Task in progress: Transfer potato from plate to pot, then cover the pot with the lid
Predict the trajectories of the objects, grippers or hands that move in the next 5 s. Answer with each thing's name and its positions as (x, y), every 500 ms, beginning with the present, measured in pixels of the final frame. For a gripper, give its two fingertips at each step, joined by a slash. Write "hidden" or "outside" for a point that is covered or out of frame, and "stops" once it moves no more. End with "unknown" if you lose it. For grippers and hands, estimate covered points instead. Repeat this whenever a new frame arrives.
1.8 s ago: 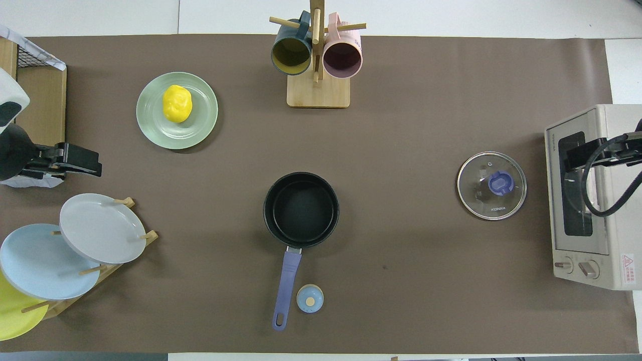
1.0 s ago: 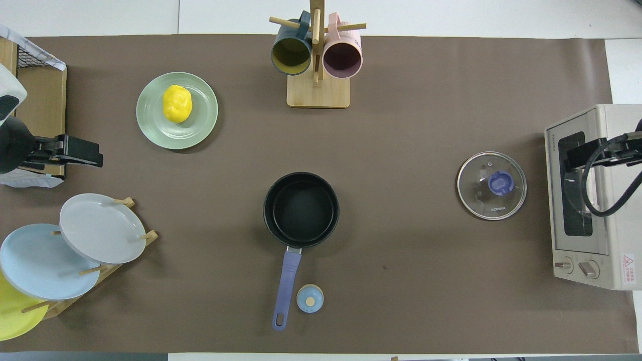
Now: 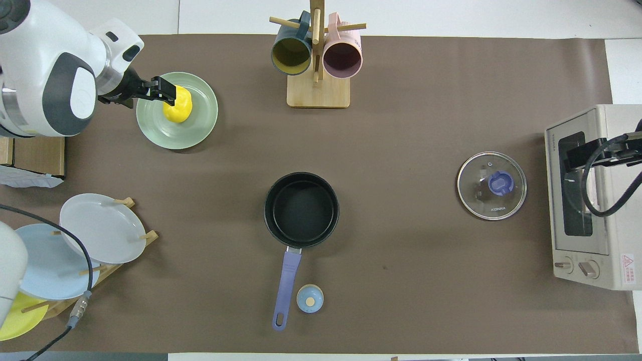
yellow potato: (178, 103) (178, 103) (178, 103) (178, 103) (176, 102) (182, 114) (264, 178) (291, 205) (298, 211) stops
robot's left gripper: (182, 96)/(146, 98) (190, 95)/(154, 96) (190, 100)/(156, 99) (190, 101)/(159, 100) (185, 96)/(161, 96) (216, 122)/(186, 129) (292, 186)/(265, 190) (304, 197)/(279, 200) (311, 205)/(287, 207) stops
robot's right gripper: (625, 159)/(569, 165) (625, 159)/(569, 165) (625, 159)/(569, 165) (625, 159)/(569, 165) (618, 155)/(562, 161) (565, 147)/(518, 153) (523, 155)/(485, 163) (513, 167)/(478, 179) (514, 172)/(480, 183) (514, 177)/(483, 187) (510, 179)/(485, 187)

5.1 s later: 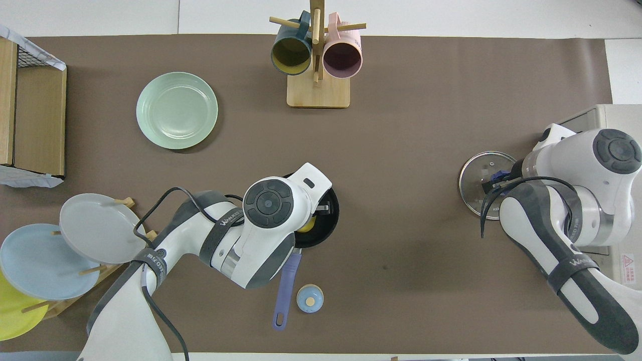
glass lid with blue knob: (494, 186) (493, 177) (483, 171) (457, 167) (438, 166) (407, 172) (381, 180) (363, 186) (304, 201) hidden hidden
robot's left gripper: (315, 207)/(288, 209) (316, 206)/(285, 208) (288, 187)/(247, 190) (174, 153)/(126, 157) (103, 152)/(50, 154) (86, 156)/(28, 157) (88, 156)/(31, 157) (92, 162)/(37, 161) (97, 163)/(41, 161) stops
robot's right gripper: (510, 179)/(485, 187) (512, 170)/(488, 178) (491, 160)/(466, 168) (471, 159)/(445, 165) (451, 159)/(422, 165) (428, 165)/(397, 169) (400, 175)/(369, 178) (382, 182)/(350, 183) (326, 195)/(295, 195) (299, 197)/(270, 196) (309, 199)/(281, 198)

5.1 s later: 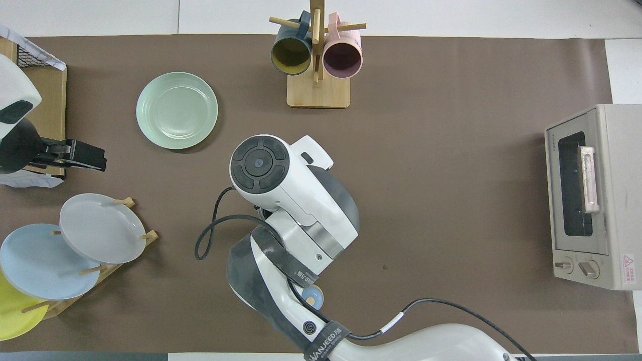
robot's right gripper: (311, 203)/(283, 202) (312, 205)/(284, 204) (313, 207)/(285, 206) (317, 207)/(284, 206) (318, 202)/(278, 200) (340, 179)/(297, 172) (357, 170)/(314, 166) (466, 145)/(418, 139) (563, 145)/(507, 149) (590, 162)/(535, 169) (608, 163)/(553, 167)

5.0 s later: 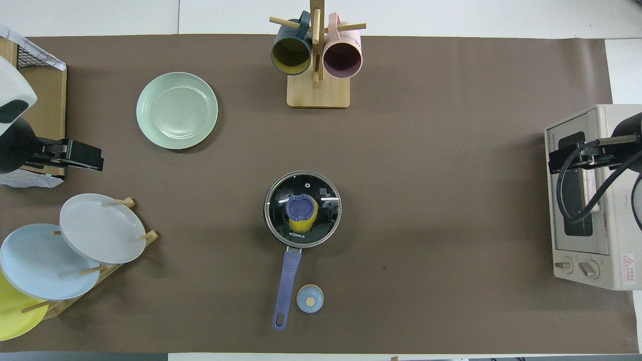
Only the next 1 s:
robot's right gripper: (608, 163)/(553, 167) (618, 164)/(562, 167) (625, 165)/(569, 166)

